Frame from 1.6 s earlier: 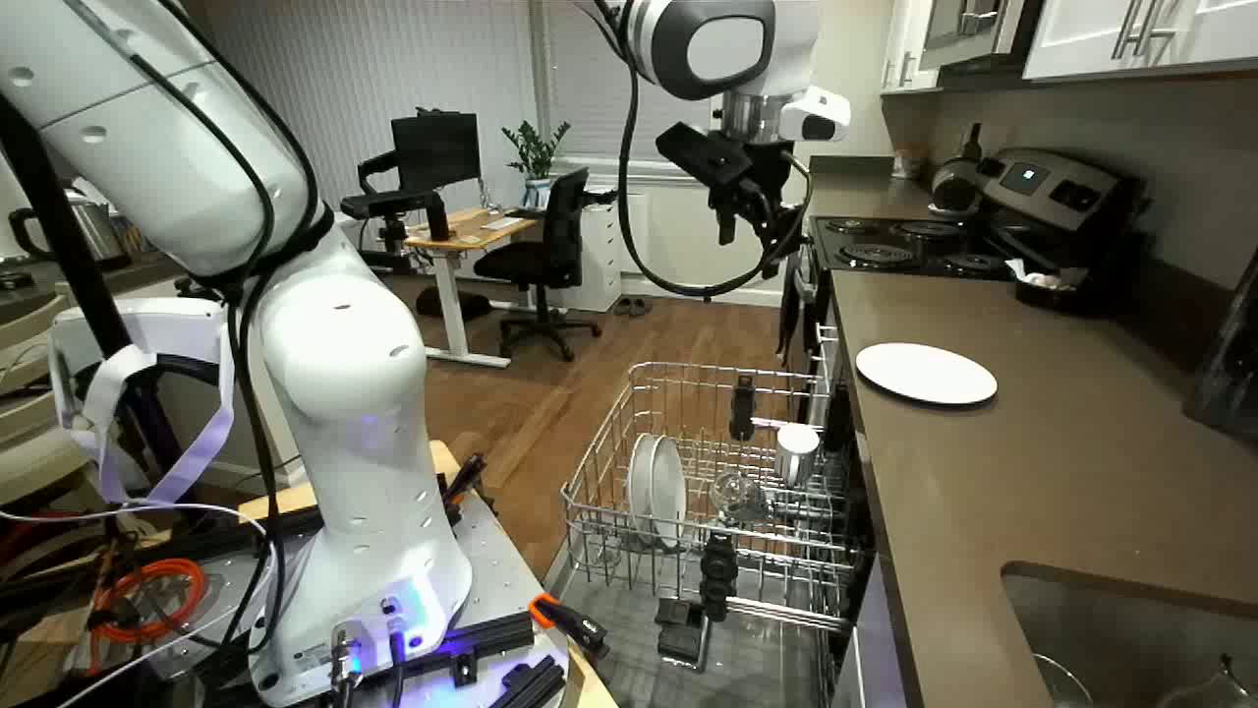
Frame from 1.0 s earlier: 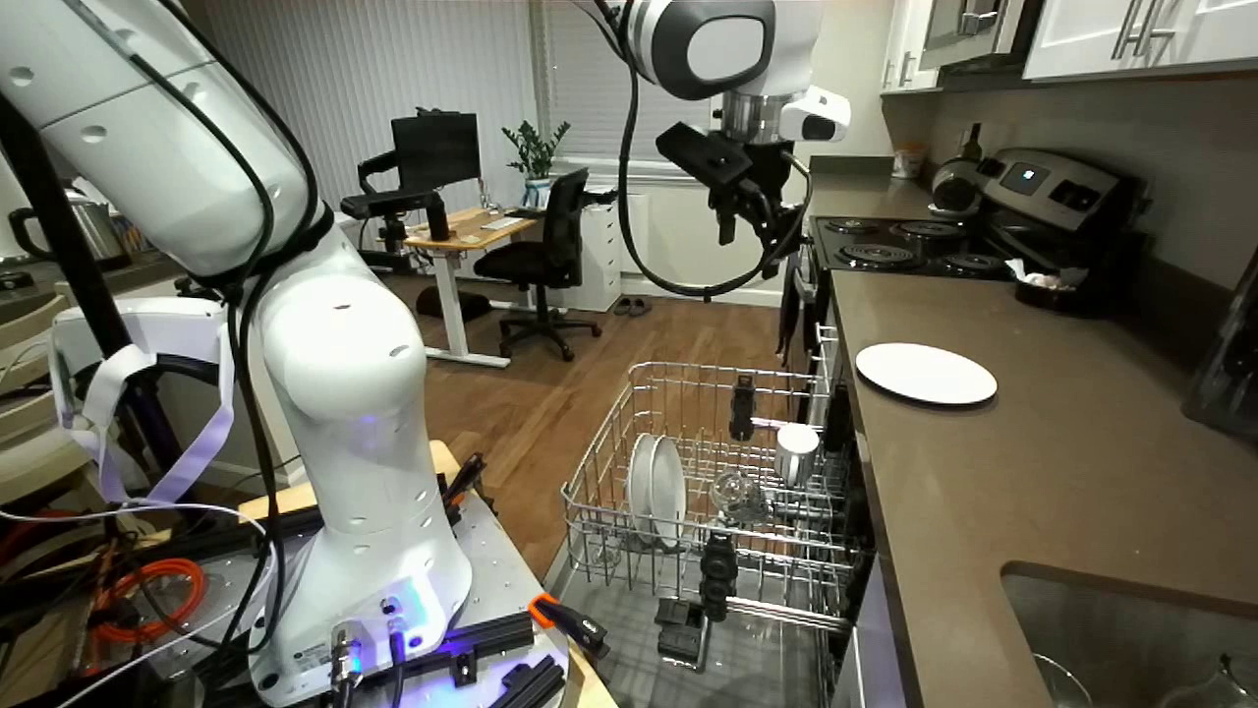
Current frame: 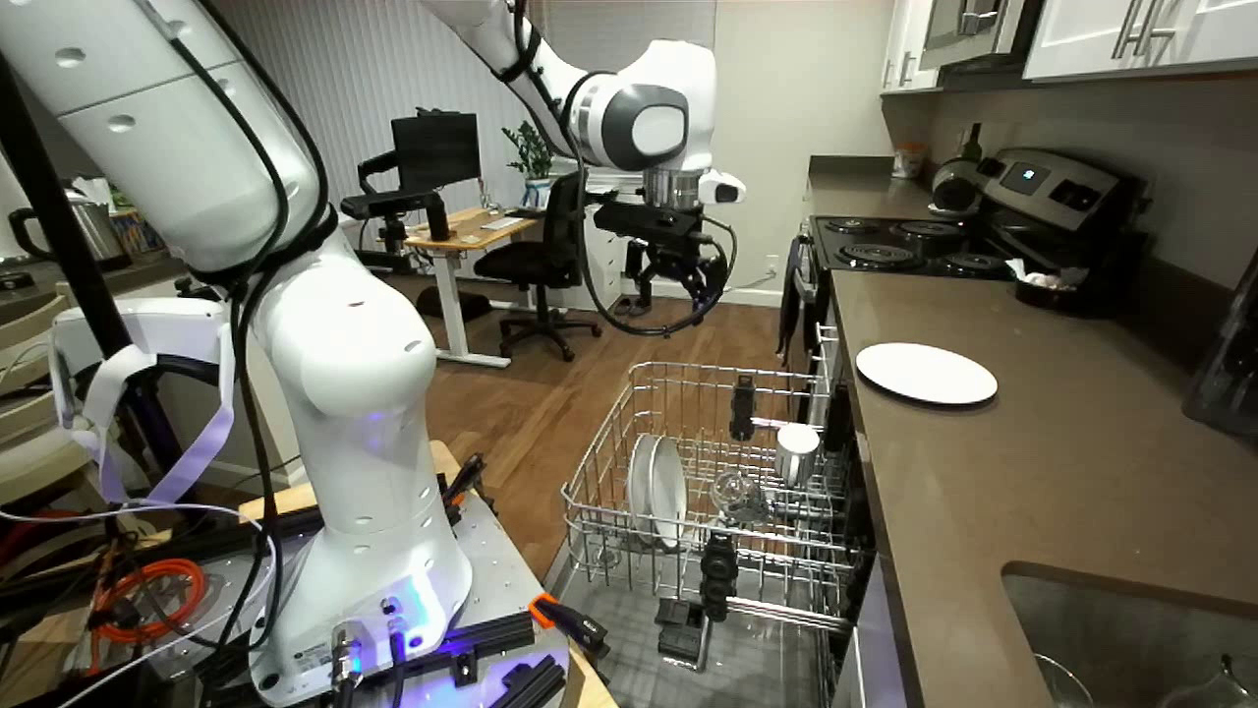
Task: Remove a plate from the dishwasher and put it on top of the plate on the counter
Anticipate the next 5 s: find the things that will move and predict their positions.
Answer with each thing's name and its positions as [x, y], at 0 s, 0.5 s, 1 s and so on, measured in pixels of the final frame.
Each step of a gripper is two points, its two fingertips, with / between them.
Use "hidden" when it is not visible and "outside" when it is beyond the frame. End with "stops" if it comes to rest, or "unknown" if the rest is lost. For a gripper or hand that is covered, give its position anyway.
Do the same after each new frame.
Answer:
gripper: [695, 323]/[648, 308] [689, 361]/[642, 348] [684, 374]/[637, 361] [665, 419]/[620, 405] [642, 446]/[600, 431] [651, 458]/[608, 446] [645, 463]/[618, 456] [653, 461]/[627, 455] [671, 447]/[626, 441] [652, 441]/[608, 434] [647, 442]/[603, 434]

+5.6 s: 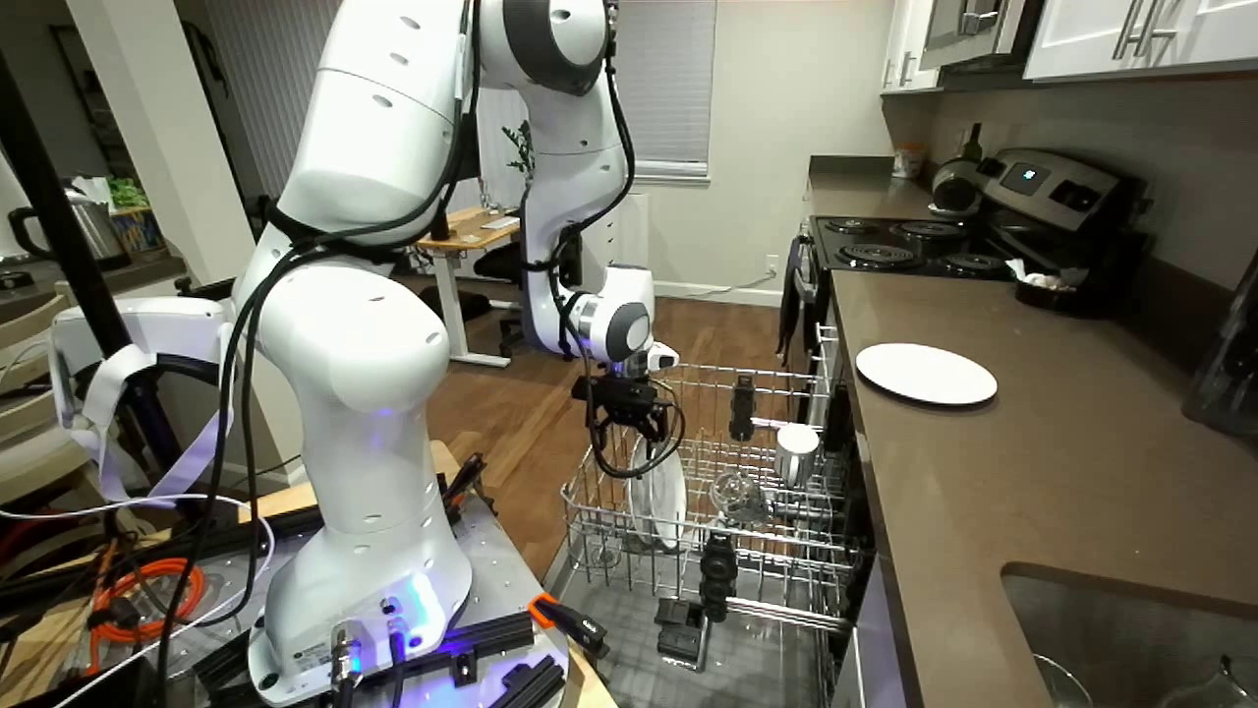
white plate: [645, 488] [645, 488] [645, 488] [643, 486] [644, 483] [645, 479] [642, 466] [635, 439] [643, 410] [653, 388] [669, 373]
gripper: [647, 458]/[604, 449] [637, 465]/[612, 459] [638, 468]/[626, 465] [639, 465]/[632, 463] [639, 460]/[632, 458] [641, 457]/[634, 456] [640, 441]/[632, 440] [629, 412]/[622, 410] [640, 379]/[632, 378] [646, 363]/[639, 362] [657, 350]/[650, 351]

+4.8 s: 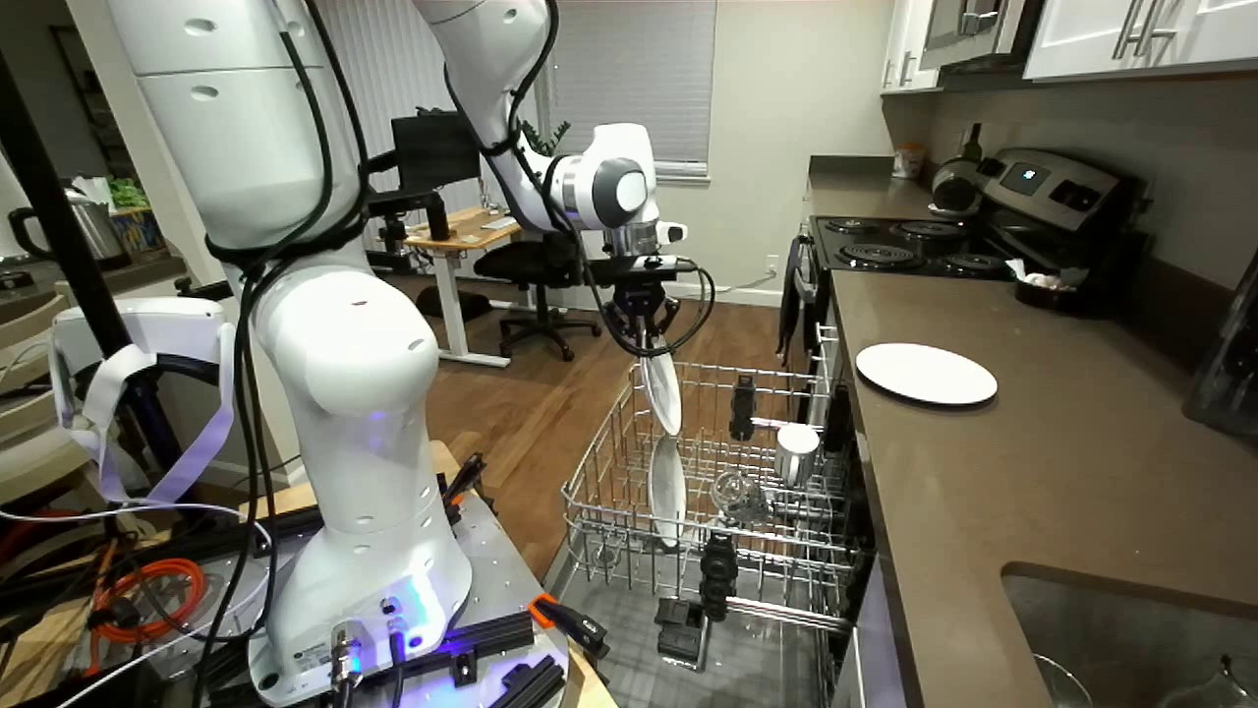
white plate: [658, 382] [684, 361] [716, 348] [748, 338] [769, 337] [788, 331] [816, 321] [849, 326] [880, 333] [907, 341] [917, 348]
gripper: [650, 357]/[642, 357] [669, 341]/[662, 342] [693, 332]/[686, 335] [722, 325]/[716, 330] [740, 326]/[734, 331] [757, 320]/[752, 326] [784, 310]/[780, 316] [816, 313]/[811, 319] [847, 322]/[842, 328] [874, 329]/[869, 334] [888, 342]/[882, 347]

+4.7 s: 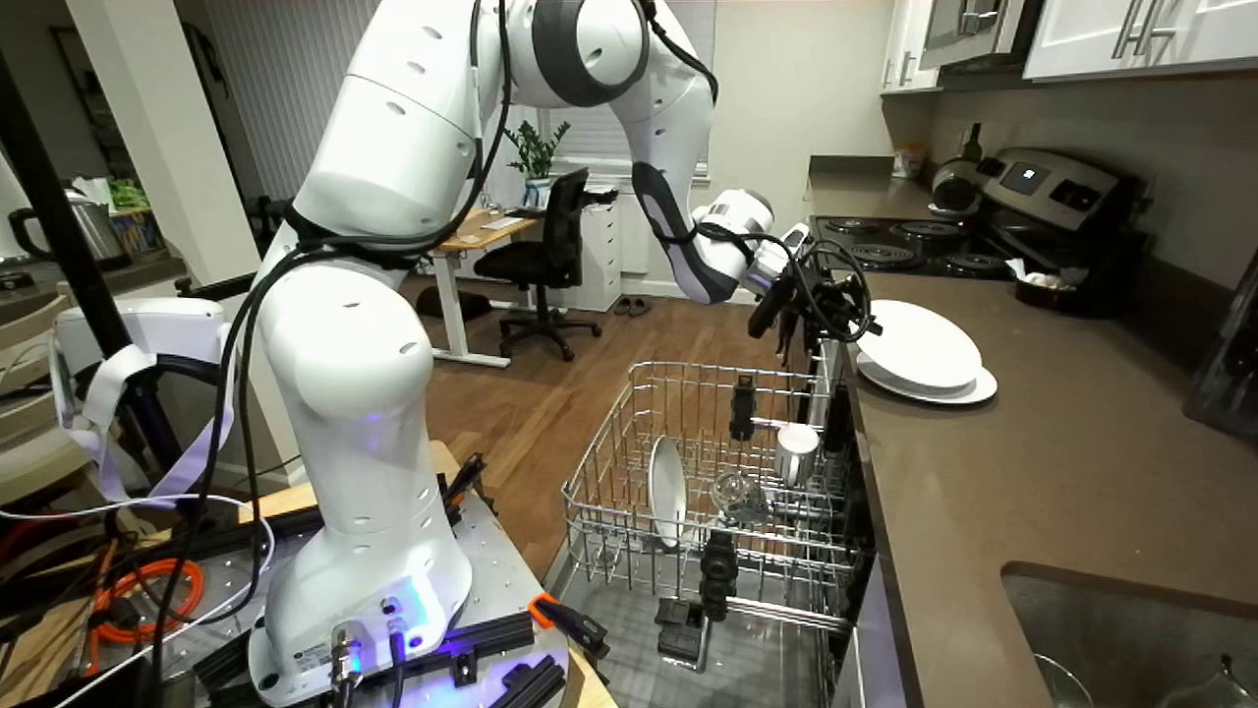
gripper: [881, 332]/[876, 337] [890, 343]/[885, 348] [893, 342]/[884, 349] [902, 339]/[879, 358] [915, 330]/[875, 359] [916, 332]/[874, 360] [916, 333]/[874, 361] [915, 337]/[870, 362] [914, 343]/[866, 362] stops

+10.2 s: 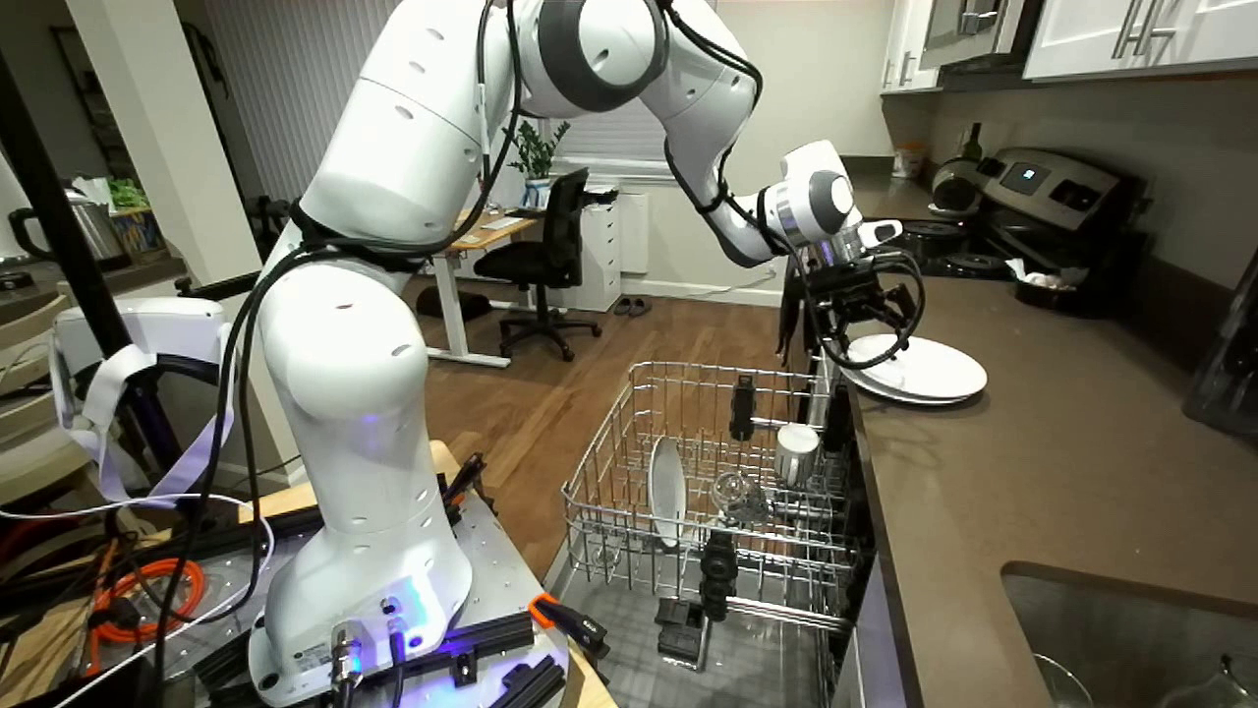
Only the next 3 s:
gripper: [904, 350]/[852, 357] [903, 355]/[850, 357] [905, 352]/[852, 356] [905, 337]/[853, 347] [891, 341]/[840, 352] [852, 343]/[803, 349] [796, 328]/[746, 328]

